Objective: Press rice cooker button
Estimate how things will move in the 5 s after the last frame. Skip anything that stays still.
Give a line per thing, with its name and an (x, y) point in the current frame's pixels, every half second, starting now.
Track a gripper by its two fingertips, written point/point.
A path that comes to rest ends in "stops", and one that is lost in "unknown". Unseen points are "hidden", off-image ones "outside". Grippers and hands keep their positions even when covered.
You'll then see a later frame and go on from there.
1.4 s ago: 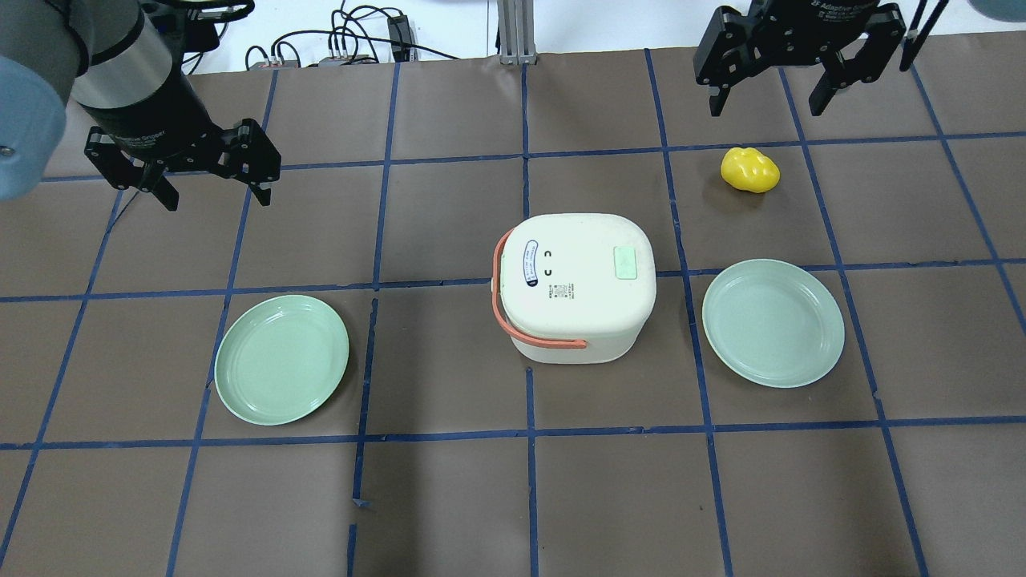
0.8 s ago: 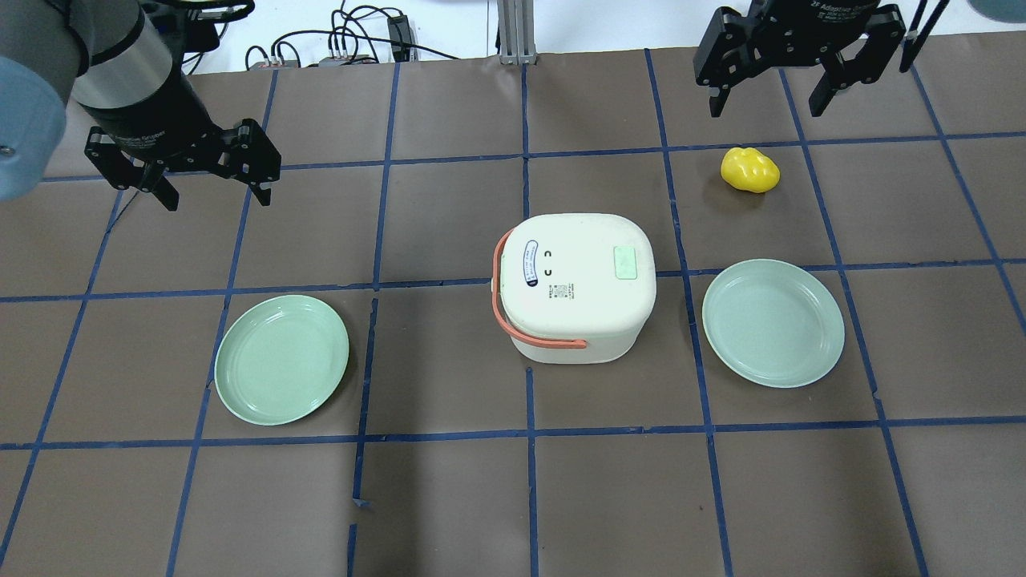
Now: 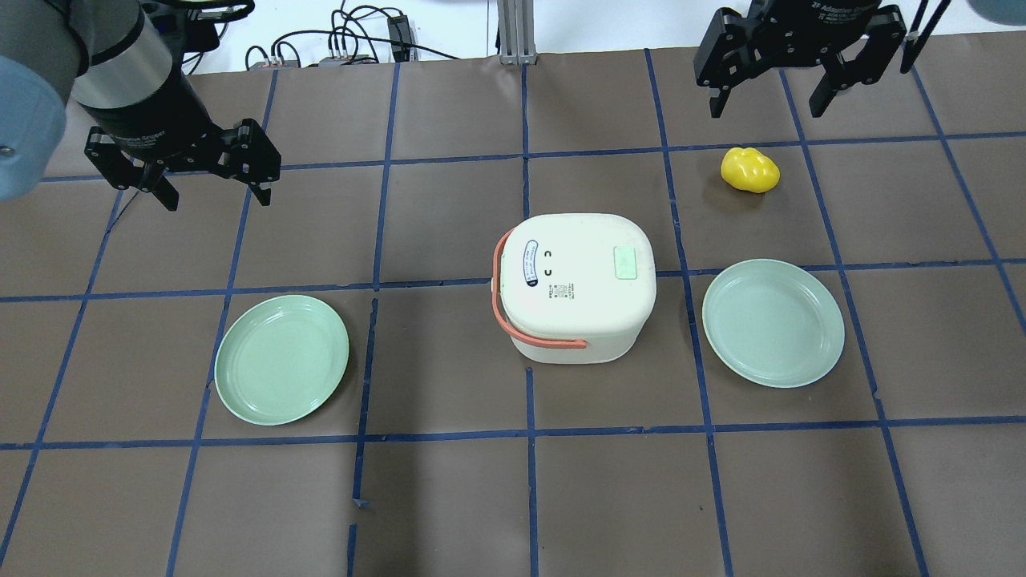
robot's right gripper: (718, 110)/(810, 110) (717, 115)/(808, 114) (716, 125)/(807, 125) (704, 138)/(773, 142) (674, 173)/(680, 174) (633, 218)/(634, 218) (630, 242)/(630, 242) (629, 249)/(630, 249) (629, 253)/(629, 253) stops

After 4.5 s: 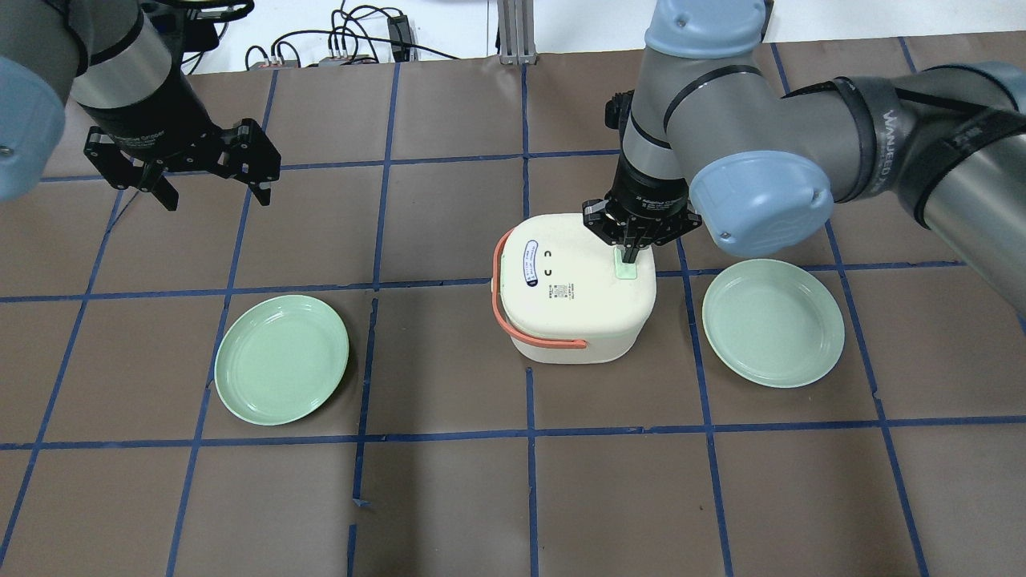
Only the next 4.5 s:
white rice cooker lid: (577, 272) (577, 272) (576, 267) (574, 261) (573, 255) (553, 247) (529, 239) (510, 232) stops
robot's right gripper: (629, 256)/(629, 256) (629, 259)/(629, 259) (627, 266)/(627, 266) (623, 251)/(624, 251) (640, 216)/(659, 216) (702, 182)/(782, 178) (704, 170)/(790, 170) (693, 175)/(779, 174) stops

